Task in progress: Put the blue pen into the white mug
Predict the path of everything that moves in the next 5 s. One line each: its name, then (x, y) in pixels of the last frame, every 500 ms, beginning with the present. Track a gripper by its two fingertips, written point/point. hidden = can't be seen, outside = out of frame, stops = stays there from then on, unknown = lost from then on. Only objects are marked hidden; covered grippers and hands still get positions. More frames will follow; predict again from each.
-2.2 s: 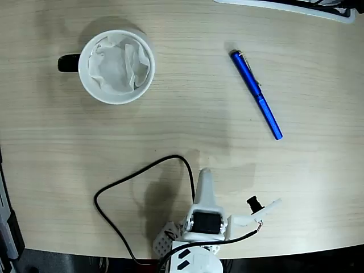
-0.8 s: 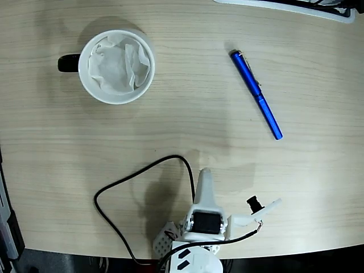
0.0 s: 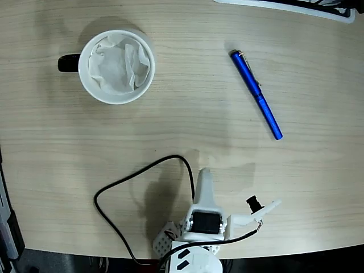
white robot gripper: (204, 171)/(206, 169) (206, 173)/(209, 172) (217, 169)/(221, 168) (232, 144)/(240, 140) (235, 114)/(251, 106) (232, 96)/(257, 85) (233, 83)/(262, 71) (239, 78)/(266, 68) (239, 77)/(256, 70) (242, 78)/(253, 72) (240, 72)/(255, 66)

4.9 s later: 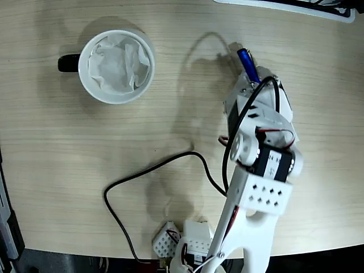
blue pen: (261, 94) (245, 80) (169, 100) (121, 120) (84, 127) (77, 113) (92, 85) (109, 48) stops
white robot gripper: (245, 74)/(259, 68) (223, 65)/(241, 57) (138, 100)/(156, 92) (90, 127)/(107, 125) (57, 140)/(70, 136) (53, 129)/(62, 117) (60, 113)/(76, 99) (78, 113)/(99, 104) (139, 125)/(143, 127) (202, 131)/(205, 132) (203, 160)/(205, 159)

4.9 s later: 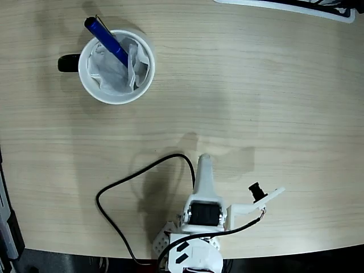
white robot gripper: (204, 156)/(205, 155) (202, 171)/(205, 169) stops

